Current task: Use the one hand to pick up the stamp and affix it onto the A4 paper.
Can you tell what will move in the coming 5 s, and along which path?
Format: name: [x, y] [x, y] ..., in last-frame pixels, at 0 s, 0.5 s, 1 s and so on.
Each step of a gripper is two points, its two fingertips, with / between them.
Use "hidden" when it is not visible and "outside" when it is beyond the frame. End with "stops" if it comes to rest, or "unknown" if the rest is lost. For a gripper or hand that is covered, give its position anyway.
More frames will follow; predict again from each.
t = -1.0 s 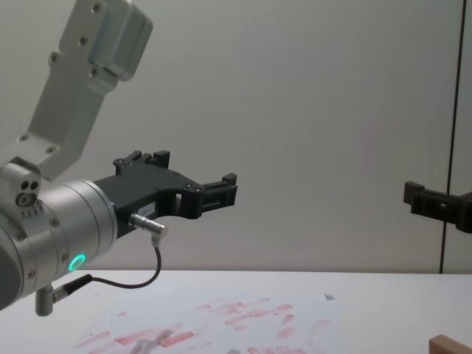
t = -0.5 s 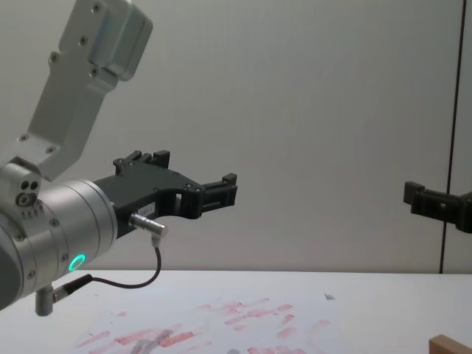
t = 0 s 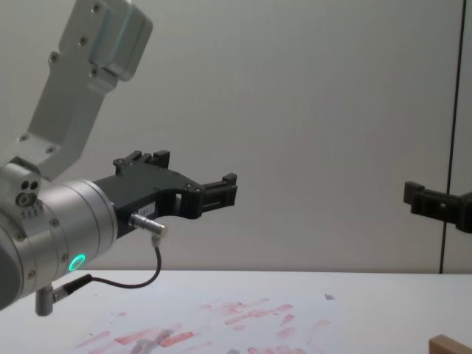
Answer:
wooden stamp: [451, 353] [451, 353] [451, 353] [451, 353] [451, 353] [451, 353] [451, 353] [451, 353] [443, 337] [390, 278] [322, 266]
right gripper: [410, 192]/[471, 171] [423, 195]/[471, 174] outside outside outside outside [414, 353]/[467, 344] [424, 353]/[457, 351] [425, 343]/[451, 336] [375, 284]/[398, 277] [308, 272]/[330, 264]

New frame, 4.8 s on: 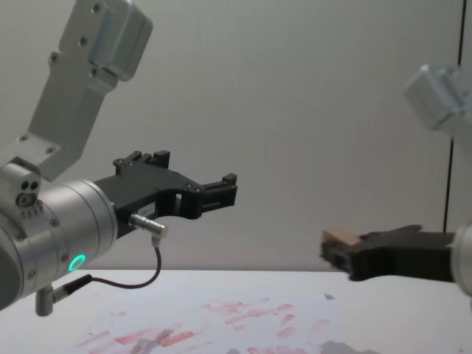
wooden stamp: [340, 246] [296, 297] [293, 335] [290, 327] [305, 285] [360, 271] [414, 305] [430, 326] [430, 336] [430, 347] [430, 353]
right gripper: [325, 251]/[348, 243] [283, 303]/[304, 294] [281, 339]/[302, 333] [278, 333]/[299, 325] [292, 292]/[313, 283] [345, 278]/[368, 270] [399, 313]/[423, 304] [413, 335]/[442, 325] [410, 342]/[451, 335] [407, 350]/[459, 345] [406, 353]/[465, 350]

